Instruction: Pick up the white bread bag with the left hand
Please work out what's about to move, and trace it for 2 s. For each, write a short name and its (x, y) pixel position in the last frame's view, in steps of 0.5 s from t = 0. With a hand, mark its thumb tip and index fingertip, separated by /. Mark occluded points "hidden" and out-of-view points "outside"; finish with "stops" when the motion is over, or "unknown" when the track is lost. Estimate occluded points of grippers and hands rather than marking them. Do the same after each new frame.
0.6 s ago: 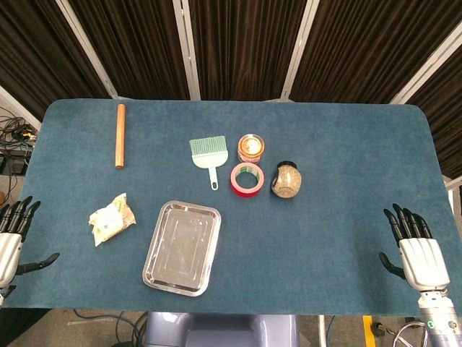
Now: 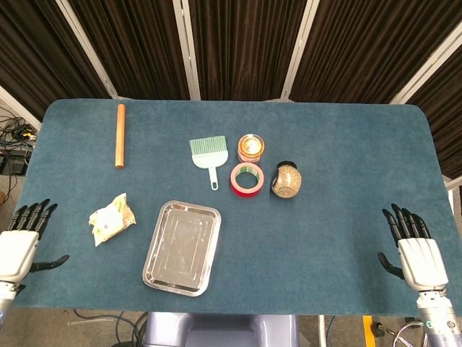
white bread bag: (112, 219) (112, 219) (113, 219) (136, 218) (185, 254)
left hand: (69, 256)/(57, 205) (92, 244)/(89, 197) (117, 231)/(108, 205) (138, 231)/(131, 202) (170, 256)/(175, 207)

